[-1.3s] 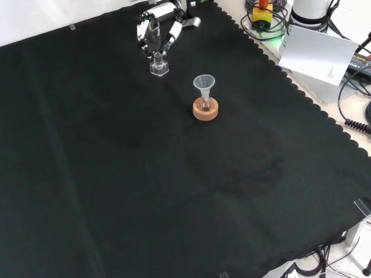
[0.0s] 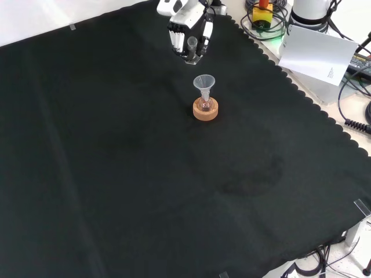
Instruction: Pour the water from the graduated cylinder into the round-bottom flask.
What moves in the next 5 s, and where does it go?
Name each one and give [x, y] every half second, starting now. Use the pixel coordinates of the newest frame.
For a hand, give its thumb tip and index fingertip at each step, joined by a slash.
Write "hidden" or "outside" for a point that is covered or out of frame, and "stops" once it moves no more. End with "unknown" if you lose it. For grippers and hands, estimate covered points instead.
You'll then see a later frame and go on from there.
clear graduated cylinder: [192, 50] [197, 46] [200, 47] [202, 50] [202, 51] stops
five-fingered robot hand: [201, 53]/[185, 56] [206, 53]/[191, 56] [209, 55]/[195, 61] [211, 56]/[196, 64] stops

